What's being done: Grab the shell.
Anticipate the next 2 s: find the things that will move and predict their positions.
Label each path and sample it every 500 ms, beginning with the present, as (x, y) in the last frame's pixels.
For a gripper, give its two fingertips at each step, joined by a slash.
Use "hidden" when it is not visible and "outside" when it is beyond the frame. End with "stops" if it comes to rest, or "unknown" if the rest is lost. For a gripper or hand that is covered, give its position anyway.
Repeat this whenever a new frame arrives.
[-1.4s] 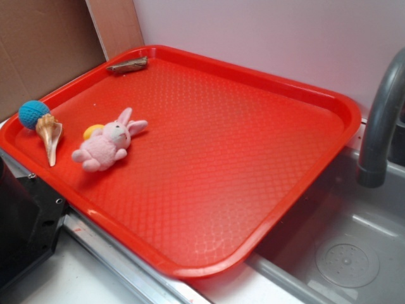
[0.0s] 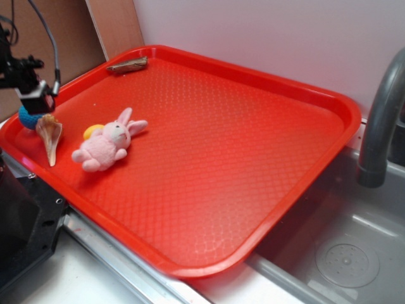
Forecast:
tan spiral seashell: (49, 135) (53, 133) (56, 132) (48, 127) (57, 55)
blue textured ball: (34, 115) (39, 114) (44, 113) stops
robot's right gripper: outside/(42, 110) (35, 129)/(78, 126) (46, 135)/(88, 134) (51, 132)/(82, 131) (76, 47)/(102, 49)

